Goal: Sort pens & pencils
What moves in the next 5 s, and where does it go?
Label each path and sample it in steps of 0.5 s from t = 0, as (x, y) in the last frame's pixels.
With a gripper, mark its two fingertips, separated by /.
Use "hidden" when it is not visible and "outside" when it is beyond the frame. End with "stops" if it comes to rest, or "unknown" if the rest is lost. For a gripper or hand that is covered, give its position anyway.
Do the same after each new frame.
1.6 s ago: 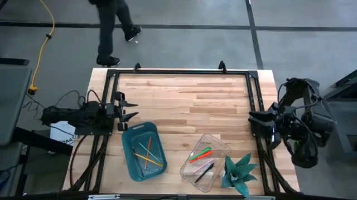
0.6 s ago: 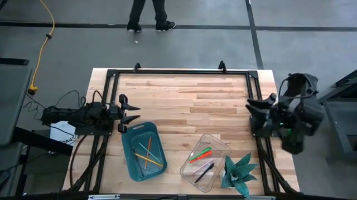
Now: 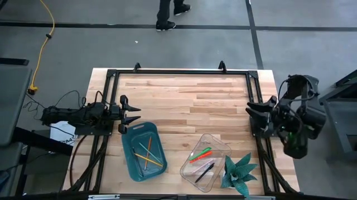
robot's right gripper: (246, 109)/(247, 104) (253, 117)/(254, 110) (266, 140)/(266, 130) (268, 173)/(265, 162) (265, 178)/(259, 170) (218, 156)/(214, 150) (210, 124)/(207, 118) (208, 76)/(208, 71) (240, 78)/(238, 72) (283, 68)/(279, 60) (295, 83)/(291, 75)

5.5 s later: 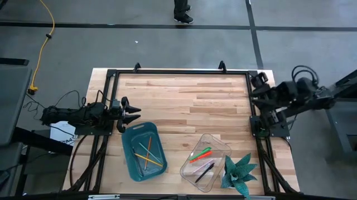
robot's right gripper: (252, 99)/(250, 94) (237, 118)/(235, 114) (238, 124)/(236, 120) (227, 131)/(226, 128) (226, 136)/(224, 133) (224, 133)/(223, 130) (223, 134)/(222, 131) stops

